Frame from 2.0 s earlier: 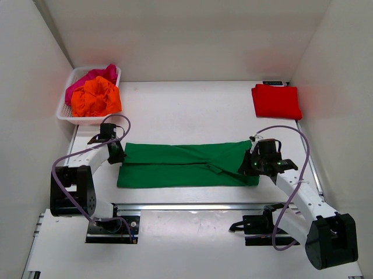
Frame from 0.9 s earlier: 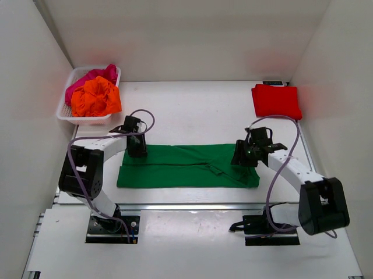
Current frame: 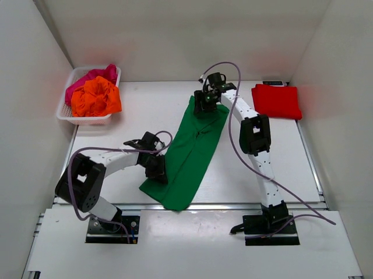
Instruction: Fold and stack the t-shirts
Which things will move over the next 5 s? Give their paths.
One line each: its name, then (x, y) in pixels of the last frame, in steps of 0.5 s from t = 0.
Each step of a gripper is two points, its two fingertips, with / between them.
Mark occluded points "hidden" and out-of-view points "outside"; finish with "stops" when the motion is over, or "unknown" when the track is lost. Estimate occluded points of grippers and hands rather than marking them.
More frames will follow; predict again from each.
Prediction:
green t-shirt: (189, 154) (188, 154) (187, 154) (189, 154) (187, 149) (189, 146) (190, 146) (191, 147) (192, 149) stops
robot's left gripper: (163, 182)/(167, 181) (171, 116)/(174, 115) (194, 115)/(196, 115) (195, 113)/(198, 113) (180, 107)/(182, 106) (185, 104)/(189, 103) (163, 87)/(168, 85) (154, 136)/(159, 134) (156, 153)/(162, 152) (157, 186)/(164, 186) (158, 194)/(165, 193)
robot's right gripper: (196, 114)/(203, 113) (214, 97)/(214, 97) (195, 179)/(196, 179) (193, 186)/(193, 186) (205, 177)/(205, 177) (204, 175)/(204, 175) (183, 169)/(184, 167) (179, 191)/(179, 191) (189, 195)/(190, 194) (203, 185)/(214, 182) (211, 197)/(221, 198)

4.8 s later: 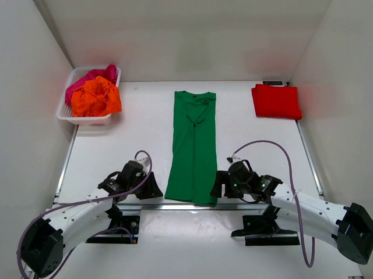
green t-shirt: (194, 149) (194, 149) (194, 148) (194, 138) (194, 133) (194, 131) (195, 128) stops
robot's left gripper: (155, 195)/(163, 194) (160, 193)/(166, 191) (167, 194)/(167, 194) (173, 173)/(173, 173) (170, 156)/(170, 156) (173, 141)/(173, 141) (171, 132)/(171, 132) (173, 131)/(173, 130) (170, 121)/(174, 119) (162, 144)/(167, 142) (166, 153)/(172, 151)
robot's right gripper: (211, 194)/(223, 194) (207, 200)/(215, 201) (214, 203)/(214, 203) (213, 172)/(213, 172) (215, 162)/(215, 162) (218, 150)/(218, 150) (214, 139)/(214, 139) (213, 134)/(214, 134) (213, 126)/(219, 126) (215, 139)/(222, 139) (212, 157)/(218, 158)

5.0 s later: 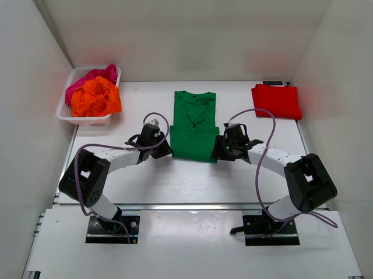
green t-shirt: (195, 127) (195, 127) (195, 127) (195, 127) (195, 127) (195, 127) (195, 128) (194, 131) (193, 140) (192, 147) (193, 143)
robot's left gripper: (166, 153)/(172, 151) (168, 152)/(172, 150) (173, 154)/(177, 152) (173, 155)/(176, 154) (171, 152)/(174, 150) (172, 154)/(174, 153) (168, 154)/(168, 154) (168, 157)/(168, 157) (170, 169)/(170, 169) (165, 179)/(165, 179) (167, 154)/(167, 154)
robot's right gripper: (212, 157)/(218, 158) (211, 156)/(216, 157) (210, 157)/(216, 157) (207, 159)/(213, 159) (207, 159)/(212, 159) (207, 159)/(212, 159) (212, 160)/(212, 160) (216, 161)/(216, 161) (216, 169)/(216, 169) (219, 181)/(219, 181) (219, 161)/(219, 161)

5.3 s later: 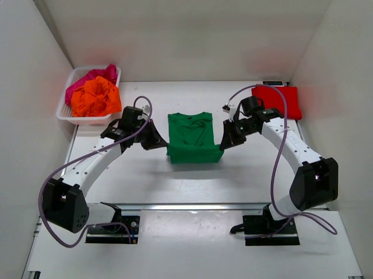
green t-shirt: (193, 139) (193, 137) (193, 137) (192, 136) (192, 133) (192, 131) (192, 130) (192, 130) (192, 129) (210, 120) (230, 110)
robot's left gripper: (167, 143)/(167, 143) (166, 133)/(166, 133) (167, 124)/(167, 124) (165, 121)/(165, 121) (166, 117)/(166, 117) (164, 115)/(167, 112) (155, 111)/(158, 108) (171, 132)/(174, 129) (172, 131)/(174, 130) (170, 133)/(172, 131) (164, 134)/(166, 133)
robot's right gripper: (220, 149)/(220, 149) (218, 134)/(218, 134) (218, 125)/(218, 125) (214, 119)/(214, 119) (212, 115)/(212, 115) (209, 114)/(213, 114) (212, 113)/(226, 113) (202, 127)/(217, 126) (199, 126)/(214, 124) (204, 129)/(204, 128) (238, 106)/(239, 106)

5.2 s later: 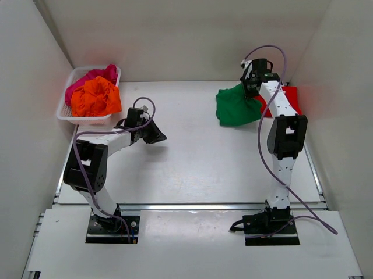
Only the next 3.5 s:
green t-shirt: (239, 106) (262, 96) (270, 102) (276, 101) (281, 98) stops
robot's left gripper: (164, 139)/(166, 137) (160, 144)/(163, 142) (160, 149)/(163, 148) (162, 151)/(164, 150) (163, 153)/(166, 151) (162, 154)/(165, 152) (158, 155)/(162, 152) (157, 158)/(171, 153)
robot's right gripper: (246, 98)/(247, 97) (271, 89)/(272, 89) (282, 99)/(283, 99) (290, 96)/(292, 96) (291, 92)/(300, 90) (283, 87)/(302, 82) (222, 103)/(241, 99) (226, 138)/(245, 138)

